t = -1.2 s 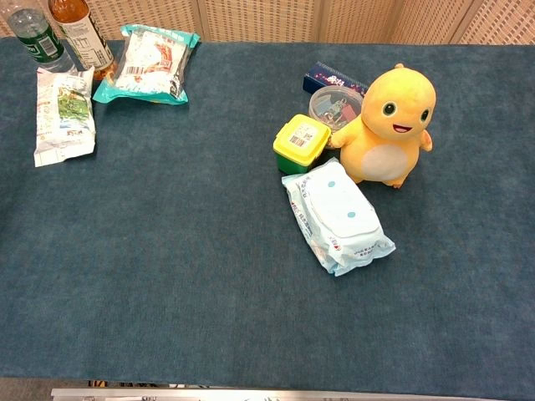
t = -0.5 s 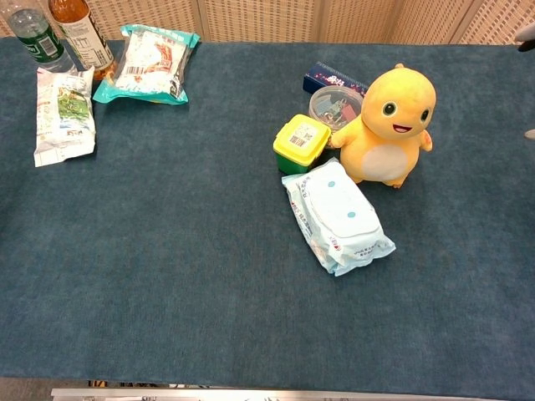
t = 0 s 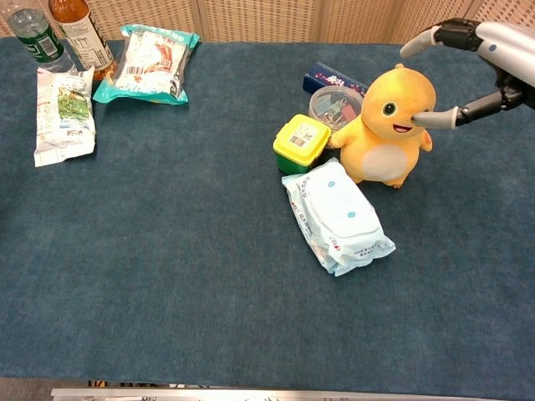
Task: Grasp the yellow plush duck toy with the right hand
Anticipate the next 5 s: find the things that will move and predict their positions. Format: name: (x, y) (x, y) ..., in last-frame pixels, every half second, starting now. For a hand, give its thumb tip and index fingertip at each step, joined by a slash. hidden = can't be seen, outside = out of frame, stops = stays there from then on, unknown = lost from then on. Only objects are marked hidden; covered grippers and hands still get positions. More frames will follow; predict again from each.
five-fingered robot hand: (414, 119)/(402, 53) (367, 111)/(359, 62) (343, 127)/(335, 79) (332, 140)/(321, 87) (348, 127)/(339, 71) (345, 129)/(338, 78) (336, 146)/(325, 92) (337, 151)/(325, 94) (341, 153)/(328, 93) (351, 138)/(344, 86) (355, 115)/(352, 64)

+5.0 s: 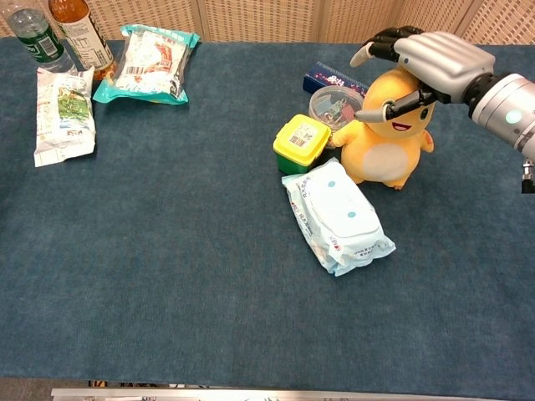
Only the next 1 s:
five-fingered robot hand: (355, 115)/(352, 64) (416, 92)/(410, 10) outside

